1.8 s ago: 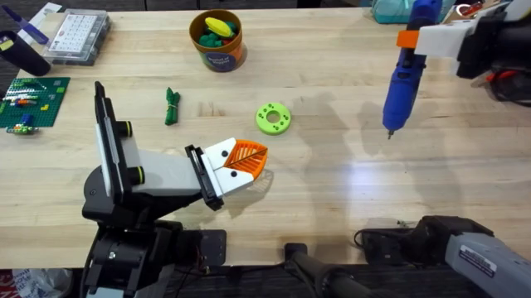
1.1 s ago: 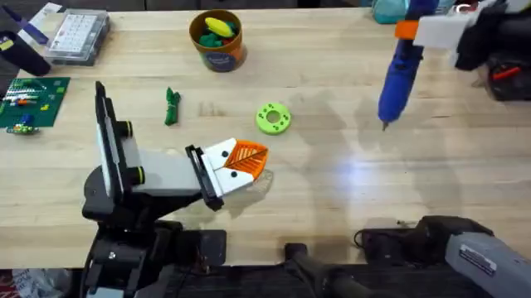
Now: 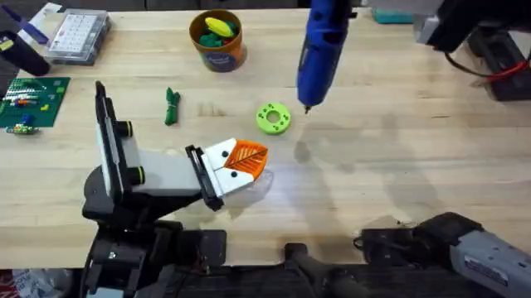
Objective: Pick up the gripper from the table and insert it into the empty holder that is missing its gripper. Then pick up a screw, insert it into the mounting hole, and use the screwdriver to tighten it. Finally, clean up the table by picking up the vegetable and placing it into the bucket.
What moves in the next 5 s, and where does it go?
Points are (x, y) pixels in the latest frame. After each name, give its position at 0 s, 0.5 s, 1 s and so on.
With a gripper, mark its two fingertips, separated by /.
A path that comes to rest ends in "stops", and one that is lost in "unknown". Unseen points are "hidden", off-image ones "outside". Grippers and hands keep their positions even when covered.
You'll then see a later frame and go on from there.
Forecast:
blue electric screwdriver: (328, 17) (284, 25) (225, 37) (161, 61) (167, 54) (189, 54) (190, 57) (188, 63) (187, 71) (185, 75) (187, 77)
robot's right gripper: outside outside outside (66, 7)/(67, 4) (103, 5)/(103, 3) (134, 3)/(134, 1) (130, 2)/(130, 0) (144, 38)/(144, 36) (154, 57)/(154, 55) (150, 62)/(150, 61) (155, 70)/(155, 68)

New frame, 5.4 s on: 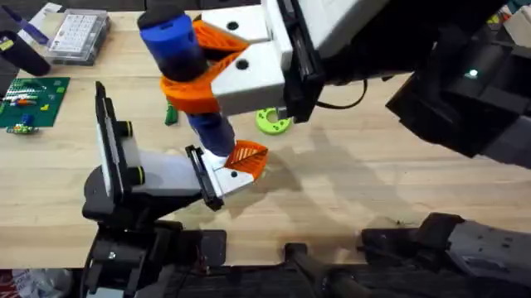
blue electric screwdriver: (189, 79) (188, 80) (187, 80) (187, 80) (187, 80) (188, 81) (189, 82) (185, 73) (166, 35) (174, 37) (216, 29)
robot's right gripper: (156, 71)/(156, 69) (155, 70)/(154, 68) (155, 72)/(155, 71) (156, 74)/(156, 72) (158, 75)/(157, 74) (158, 76)/(158, 75) (160, 78)/(159, 76) (155, 72)/(155, 70) outside outside (182, 2)/(183, 1)

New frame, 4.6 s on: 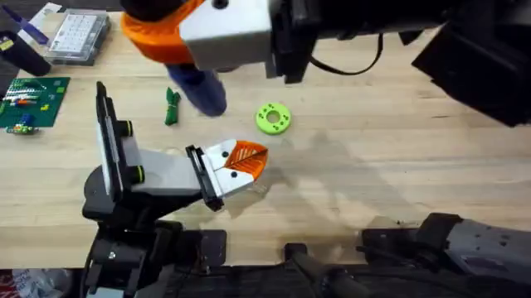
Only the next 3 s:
blue electric screwdriver: (176, 37) (226, 26) hidden hidden (324, 62) hidden hidden
robot's right gripper: (119, 2)/outside (201, 9)/(201, 8) (253, 26)/(253, 25) (283, 46)/(283, 46) (289, 69)/(289, 68) (290, 84)/(292, 56) (291, 85)/(294, 50)

